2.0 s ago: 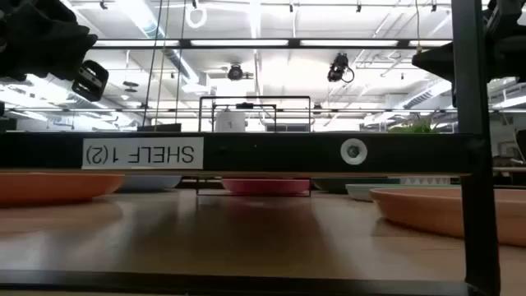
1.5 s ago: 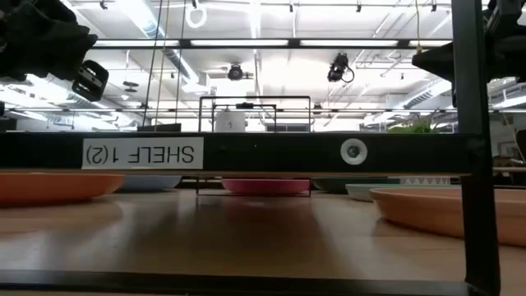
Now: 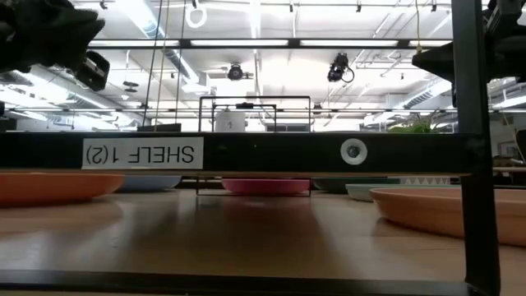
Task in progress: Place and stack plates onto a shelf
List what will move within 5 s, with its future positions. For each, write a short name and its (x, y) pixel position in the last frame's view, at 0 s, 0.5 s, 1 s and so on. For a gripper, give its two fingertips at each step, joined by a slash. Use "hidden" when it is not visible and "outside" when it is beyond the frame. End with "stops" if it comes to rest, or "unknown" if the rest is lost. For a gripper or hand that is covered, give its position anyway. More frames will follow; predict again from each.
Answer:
dark green plate: (356, 182) (356, 182) (356, 182) (356, 182) (356, 182) (356, 182) (357, 175) (365, 143) (373, 110) hidden hidden
robot's left gripper: (101, 22)/(96, 17) (107, 17)/(103, 12) (136, 47)/(135, 44) (139, 42)/(138, 39) (153, 52)/(152, 49) (153, 56)/(153, 53) (153, 51)/(152, 49) (152, 43)/(152, 41) (148, 67)/(147, 65) (144, 88)/(144, 87) (137, 135)/(138, 134)
robot's right gripper: (413, 60)/(413, 61) (415, 35)/(415, 37) (399, 84)/(399, 85) (384, 145)/(386, 146) (354, 167)/(358, 163) (361, 193)/(361, 188) (359, 184)/(359, 184) (373, 144)/(373, 144) (419, 98)/(418, 98) (322, 124)/(321, 124) (274, 154)/(271, 151)

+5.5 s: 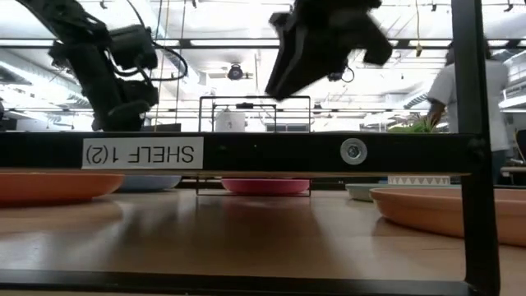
blue plate: (140, 180) (138, 179) (156, 144) (199, 66) (227, 29) (233, 103) (233, 141) stops
red-orange plate: (41, 185) (41, 185) (41, 185) (41, 185) (41, 185) (41, 185) (41, 185) (41, 185) (41, 185) (47, 170) (101, 133)
robot's left gripper: (138, 159)/(143, 159) (136, 178)/(138, 182) (144, 155)/(145, 155) (202, 23)/(202, 23) outside (189, 100)/(188, 100) (199, 88)/(180, 94) (84, 137)/(70, 135) (48, 164)/(34, 163) (19, 196)/(13, 198) (63, 76)/(63, 76)
robot's right gripper: (277, 97)/(271, 92) (298, 85)/(291, 83) (312, 91)/(305, 88) (348, 103)/(344, 98) (403, 93)/(399, 89) (404, 102)/(401, 100) (392, 101)/(390, 100) (372, 91)/(372, 91) (357, 90)/(356, 89) (348, 81)/(348, 81) (347, 79)/(346, 79)

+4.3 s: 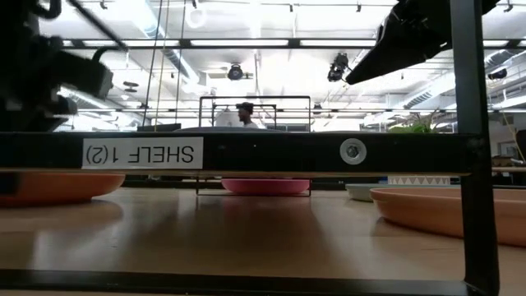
red-orange plate: (41, 185) (56, 146) (169, 112) (237, 109) (238, 135) stops
peach plate: hidden hidden hidden hidden hidden hidden hidden hidden (3, 125) (143, 82) (226, 91)
robot's left gripper: (29, 188)/(10, 195) (25, 130)/(25, 130) (159, 55)/(159, 55) (193, 103)/(186, 104) (83, 89)/(52, 79) outside outside outside outside (87, 82)/(86, 82) (179, 98)/(178, 99)
robot's right gripper: (349, 82)/(348, 82) (348, 81)/(348, 81) (343, 74)/(343, 75) (343, 73)/(343, 75) (342, 70)/(342, 72) (342, 70)/(341, 71) (326, 74)/(327, 72) (300, 66)/(301, 64) (300, 67)/(301, 65) (300, 64)/(300, 65) (326, 52)/(325, 57)

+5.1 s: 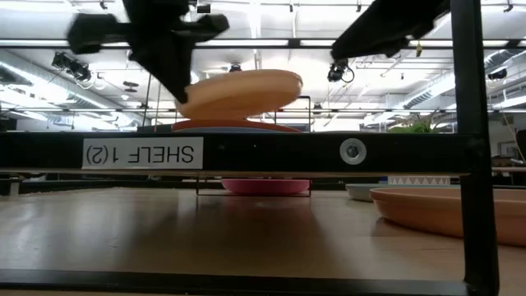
peach plate: (239, 95) hidden hidden hidden hidden hidden hidden hidden hidden (220, 97) (224, 104)
robot's left gripper: (188, 101)/(187, 102) (195, 95)/(175, 98) (175, 72)/(161, 71) (179, 97)/(168, 99) (191, 118)/(185, 121) (198, 139)/(191, 142) (202, 129)/(193, 132) (183, 131)/(174, 132) (192, 144)/(183, 146) (196, 146)/(187, 148) (204, 142)/(195, 144)
robot's right gripper: (335, 50)/(333, 56) (365, 80)/(364, 85) (384, 176)/(385, 173) (358, 133)/(359, 133) (302, 109)/(304, 110) (299, 113)/(300, 114) (298, 112)/(300, 113) (299, 109)/(301, 111) (299, 110)/(300, 110) (288, 89)/(289, 91) (269, 130)/(270, 128)

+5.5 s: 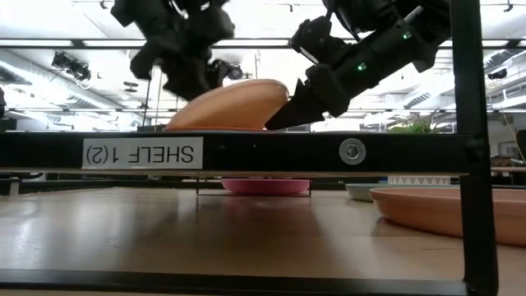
peach plate: (228, 113) (226, 115) (225, 115) (220, 104) (209, 79) (198, 54) (199, 72) (207, 97) (218, 122) stops
robot's left gripper: (229, 115)/(220, 116) (233, 84)/(219, 84) (238, 90)/(239, 107) (237, 100)/(236, 108) (220, 44)/(220, 45) (123, 14)/(115, 13) (89, 67)/(78, 67) (143, 27)/(84, 21) (119, 125)/(95, 128) (156, 152)/(152, 157) (181, 141)/(178, 144)
robot's right gripper: (267, 127)/(269, 125) (266, 126)/(269, 126) (264, 123)/(267, 123) (263, 121)/(266, 122) (283, 77)/(285, 81) (348, 33)/(346, 42) (352, 35)/(350, 43) (351, 34)/(349, 42) (350, 71)/(349, 78) (344, 78)/(343, 84) (343, 79)/(342, 85)

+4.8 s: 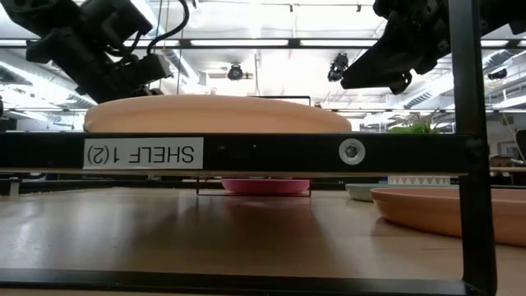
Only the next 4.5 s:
pale green plate: (406, 192) (406, 192) (404, 179) (399, 155) (375, 109) (310, 58) (252, 59) (234, 81) (216, 102) (215, 102)
robot's left gripper: (175, 146)/(172, 150) (180, 134)/(177, 138) (190, 69)/(188, 69) (182, 43)/(177, 40) outside outside outside outside (131, 68)/(116, 61) (134, 111)/(115, 105)
robot's right gripper: (343, 79)/(342, 85) (356, 108)/(355, 112) (393, 193)/(391, 191) (398, 193)/(398, 193) (384, 88)/(383, 88) (369, 70)/(369, 70) (342, 35)/(335, 35) (379, 13)/(346, 24) (445, 82)/(413, 90) (439, 77)/(410, 83)

